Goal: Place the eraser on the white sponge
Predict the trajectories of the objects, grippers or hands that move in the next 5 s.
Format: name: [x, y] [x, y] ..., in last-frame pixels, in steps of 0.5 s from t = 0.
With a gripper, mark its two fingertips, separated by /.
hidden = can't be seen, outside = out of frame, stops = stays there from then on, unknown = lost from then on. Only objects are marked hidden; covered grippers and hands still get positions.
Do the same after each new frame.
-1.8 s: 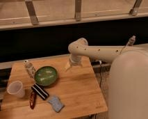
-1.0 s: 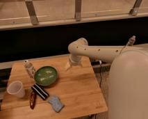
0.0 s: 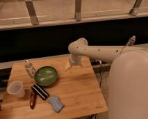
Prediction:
robot's right gripper: [66, 71]/[79, 67] [66, 71]/[79, 67] [56, 74]/[69, 67] [46, 79]/[59, 70] [46, 79]/[59, 70] [40, 88]/[53, 76] [38, 96]/[50, 83] [39, 98]/[51, 86] [40, 99]/[52, 87] [35, 100]/[48, 88] [30, 100]/[42, 87]

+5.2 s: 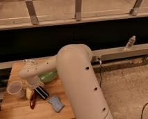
black eraser with white stripes: [40, 92] [40, 92] [40, 92] [40, 92] [41, 91] [40, 87] [45, 85] [54, 86] [56, 93] [56, 97] [55, 100]
robot's right gripper: [29, 99]/[41, 86] [34, 95]/[46, 83] [37, 94]/[48, 83] [36, 96]/[47, 85] [40, 93]/[43, 89] [40, 88]/[40, 87] [44, 83]/[45, 82] [54, 86]/[55, 85] [56, 91]/[57, 91] [60, 98]/[60, 97] [56, 102]/[56, 101]

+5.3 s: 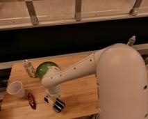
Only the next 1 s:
robot's right gripper: [55, 103]/[55, 102] [52, 106]/[58, 99] [49, 109]/[60, 95]

